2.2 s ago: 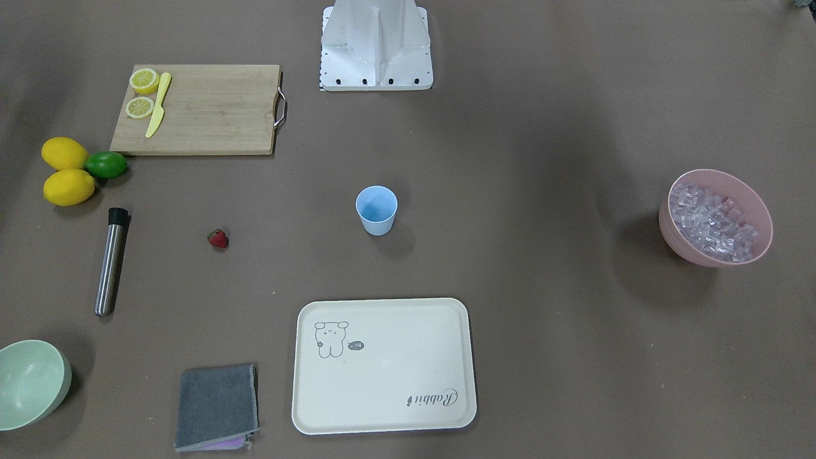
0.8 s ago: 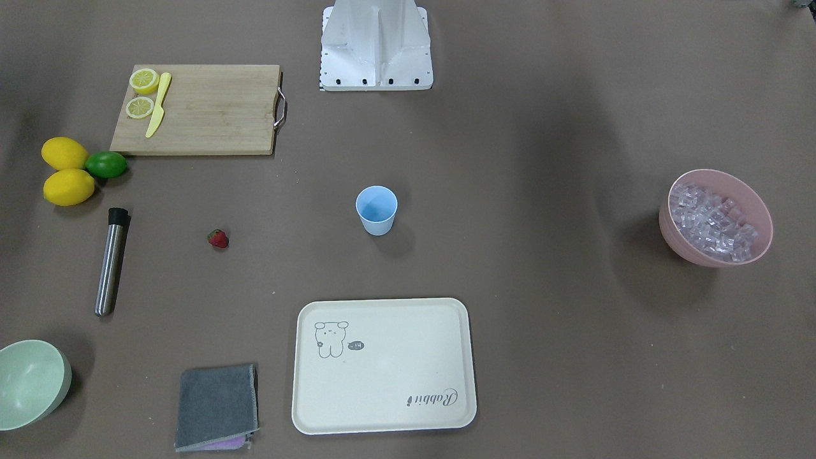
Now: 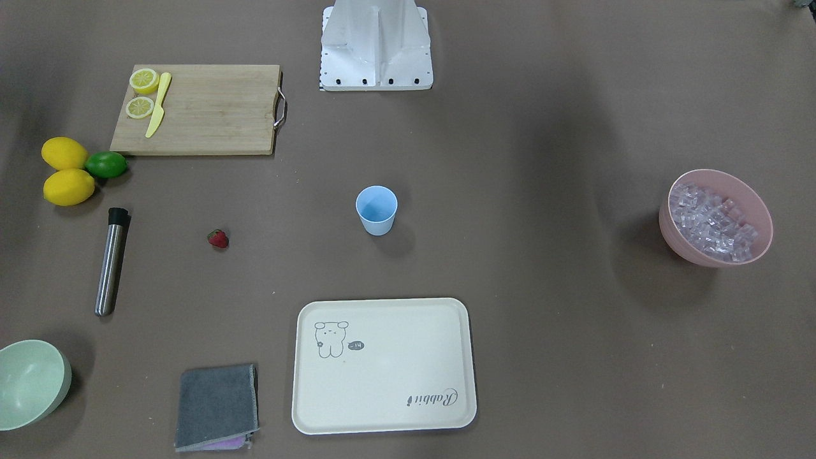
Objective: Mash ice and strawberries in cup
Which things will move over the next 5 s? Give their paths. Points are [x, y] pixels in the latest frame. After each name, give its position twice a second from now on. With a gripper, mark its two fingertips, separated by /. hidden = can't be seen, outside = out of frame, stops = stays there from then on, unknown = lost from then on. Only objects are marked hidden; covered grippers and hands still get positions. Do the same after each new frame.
robot's left gripper: outside outside outside outside outside/[815, 131] outside/[783, 152] [781, 176]/[741, 186] [757, 205]/[716, 211] [740, 228]/[698, 232] stops

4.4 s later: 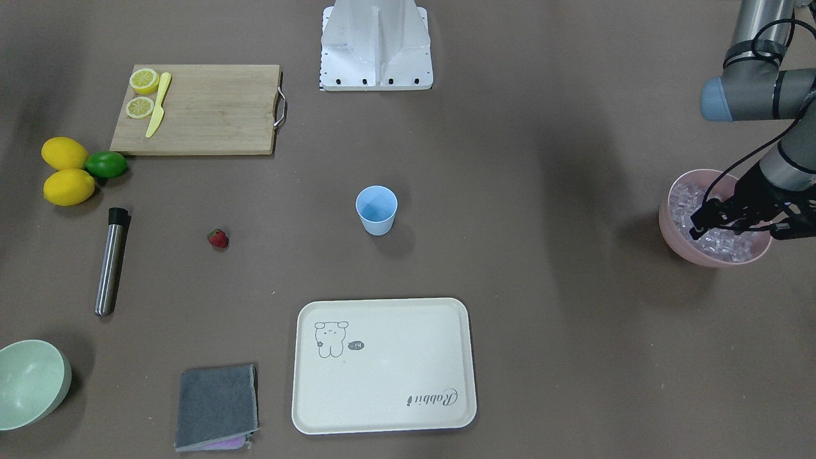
clear ice cube: [717, 237] [717, 237] [717, 237] [715, 233] [711, 226] [696, 218] [555, 207] [470, 196] [391, 187] [388, 201] [385, 213]
robot's left gripper: [738, 231]/[697, 235] [737, 232]/[697, 236] [733, 232]/[699, 235] [725, 232]/[710, 234] [729, 226]/[714, 227] [711, 218]/[695, 218] [567, 210]/[551, 209] [437, 192]/[421, 191] [400, 193]/[384, 192] [396, 202]/[379, 201] [415, 203]/[374, 200]

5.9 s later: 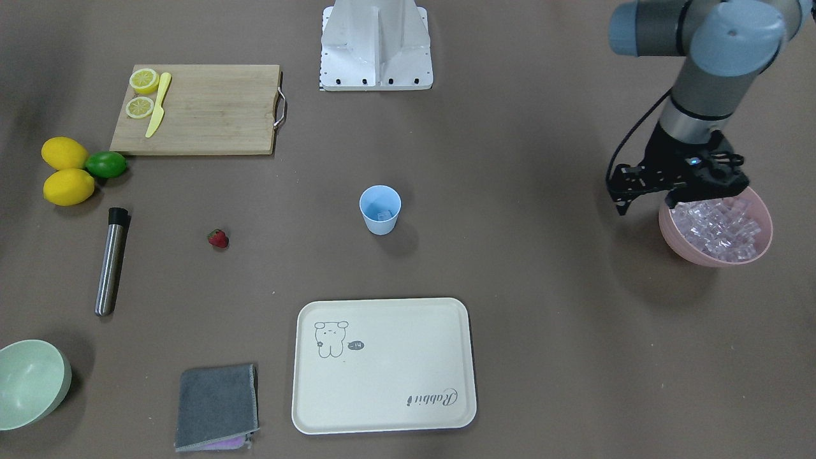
clear ice cube: [705, 210] [705, 210] [705, 210] [705, 210] [705, 210] [705, 210] [705, 210] [706, 209] [706, 208] [676, 208] [618, 208]
robot's left gripper: [661, 207]/[615, 213] [732, 194]/[687, 203] [745, 194]/[702, 206] [741, 205]/[700, 218] [746, 197]/[705, 213] [735, 195]/[696, 211] [732, 196]/[693, 211] [729, 198]/[693, 213] [719, 205]/[703, 211] [720, 199]/[704, 205] [677, 208]/[659, 213]

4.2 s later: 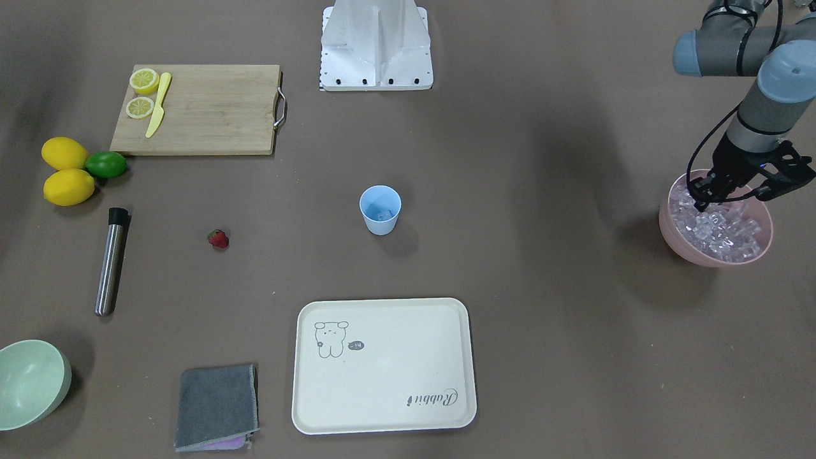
clear ice cube: [706, 208] [649, 208] [591, 208] [499, 204] [399, 199] [385, 206] [381, 213] stops
robot's left gripper: [720, 202]/[704, 208] [711, 200]/[694, 206] [618, 210]/[600, 214] [477, 204]/[458, 207] [406, 201]/[387, 202] [403, 201]/[372, 203] [436, 201]/[389, 203] [586, 208]/[536, 209] [695, 189]/[647, 197] [725, 189]/[682, 200] [725, 196]/[686, 209]

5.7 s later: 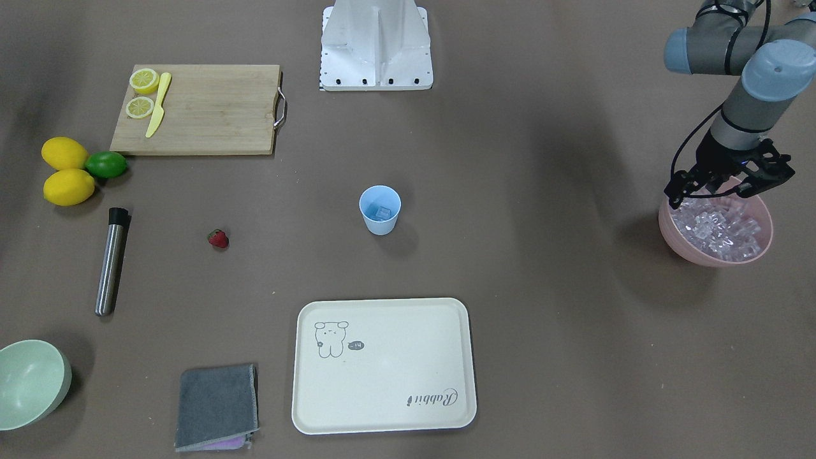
clear ice cube: [694, 203] [702, 204] [709, 205] [688, 204] [588, 199] [488, 194] [444, 198] [414, 205] [385, 212] stops
robot's left gripper: [714, 190]/[677, 205] [706, 195]/[680, 205] [712, 200]/[701, 204] [716, 197]/[705, 200] [600, 198]/[587, 200] [455, 195]/[443, 195] [407, 200]/[395, 200] [395, 197]/[383, 197] [430, 206]/[386, 204] [531, 208]/[483, 203] [578, 210]/[529, 206]
robot's right gripper: outside outside outside outside outside outside outside outside outside [82, 207]/[32, 218] [215, 212]/[171, 222]

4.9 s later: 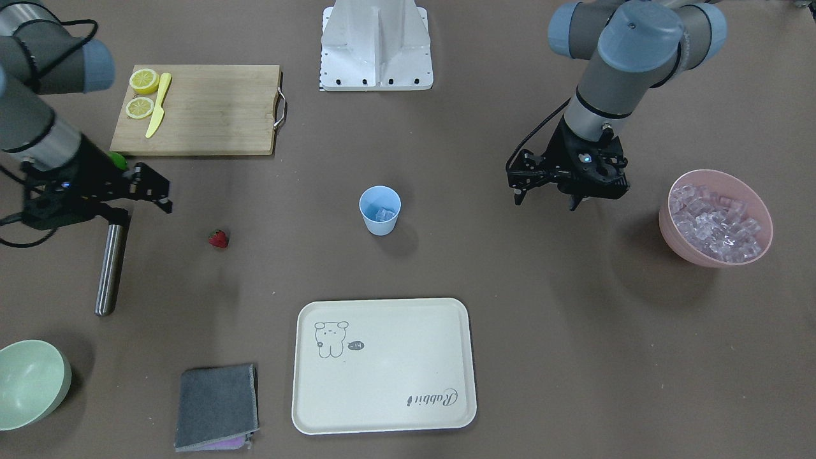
red strawberry: [218, 238] [218, 238] [219, 238] [221, 238] [232, 235] [291, 218] [350, 201] [383, 194] [383, 199] [380, 205] [377, 208]
robot's left gripper: [575, 209]/[526, 205] [591, 211]/[541, 208] [592, 210]/[542, 207] [592, 210]/[542, 207] [607, 210]/[556, 207] [686, 195]/[631, 192] [739, 186]/[683, 183] [744, 187]/[688, 185] [741, 191]/[685, 188] [740, 194]/[685, 191] [741, 199]/[685, 196]
robot's right gripper: [204, 211]/[158, 221] [235, 223]/[199, 231] [230, 231]/[198, 239] [229, 236]/[203, 243] [239, 236]/[223, 240] [306, 212]/[289, 216] [377, 188]/[360, 192] [394, 195]/[377, 198] [392, 199]/[375, 201] [392, 196]/[351, 202] [271, 228]/[217, 236]

